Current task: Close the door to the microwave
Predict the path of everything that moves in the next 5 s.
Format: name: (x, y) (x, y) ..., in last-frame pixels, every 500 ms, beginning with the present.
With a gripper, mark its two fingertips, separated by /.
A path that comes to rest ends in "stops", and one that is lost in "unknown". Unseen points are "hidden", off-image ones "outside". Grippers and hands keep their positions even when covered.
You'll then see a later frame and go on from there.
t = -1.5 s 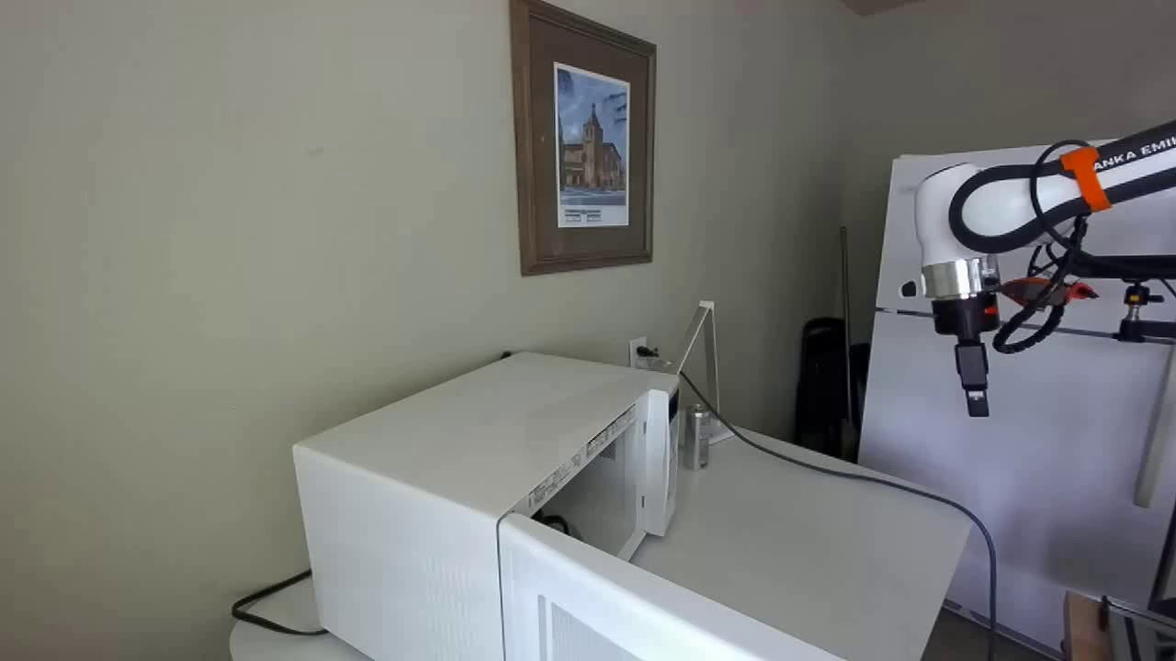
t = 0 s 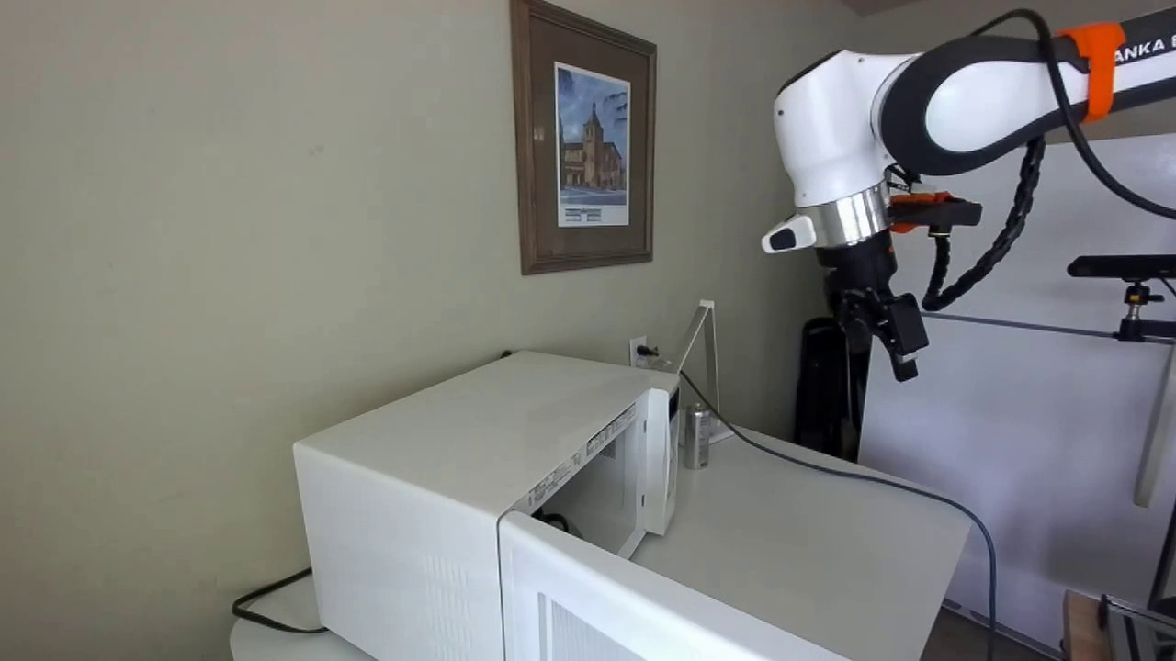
white microwave door: (643, 628) (643, 628) (643, 628) (643, 628) (643, 628) (643, 628) (643, 628) (648, 628) (674, 627) (714, 621) (698, 602)
gripper: (862, 351)/(906, 377) (831, 354)/(885, 383) (751, 387)/(810, 420) (682, 441)/(757, 478) (665, 487)/(756, 525) (632, 534)/(673, 556) (595, 558)/(596, 558) (601, 598)/(602, 599) (676, 626)/(677, 627) (752, 587)/(753, 588) (775, 556)/(776, 557)

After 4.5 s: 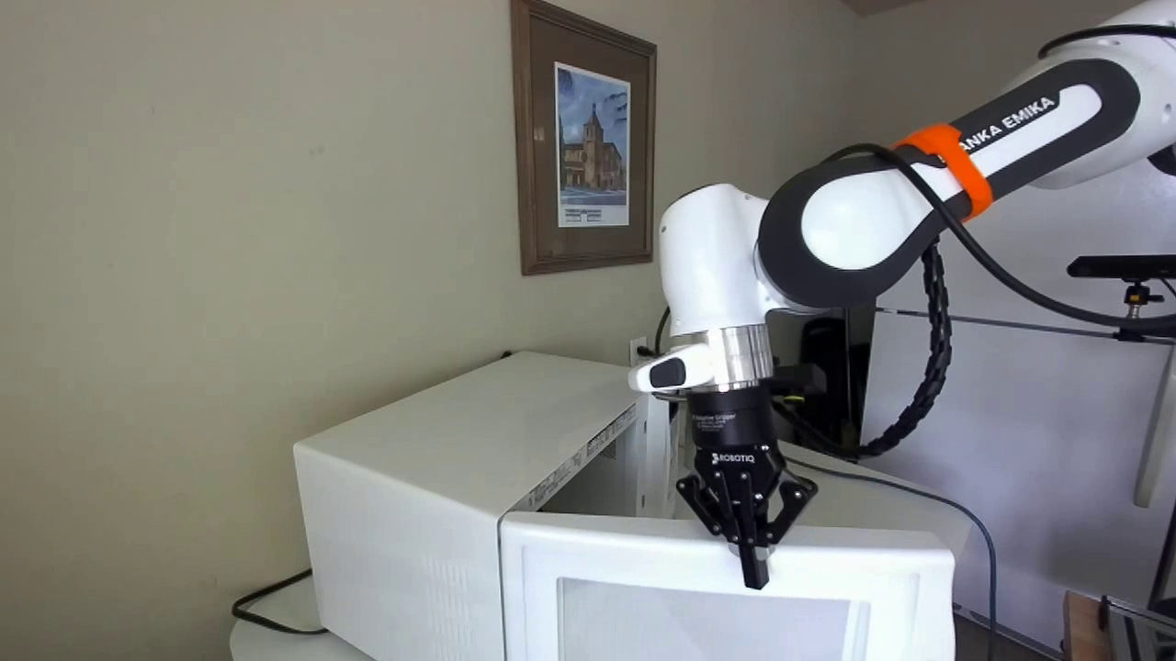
white microwave door: (717, 621) (697, 601) (673, 582) (663, 575) (661, 573) (648, 562) (605, 534) stops
gripper: (756, 585)/(757, 585) (776, 554)/(777, 554) (786, 521)/(787, 521) (773, 480)/(774, 480) (775, 478)/(775, 479) (755, 475)/(755, 476) (721, 455)/(721, 455) (683, 435)/(683, 436) (667, 430)/(667, 431) (674, 460)/(674, 461) (737, 571)/(742, 579)

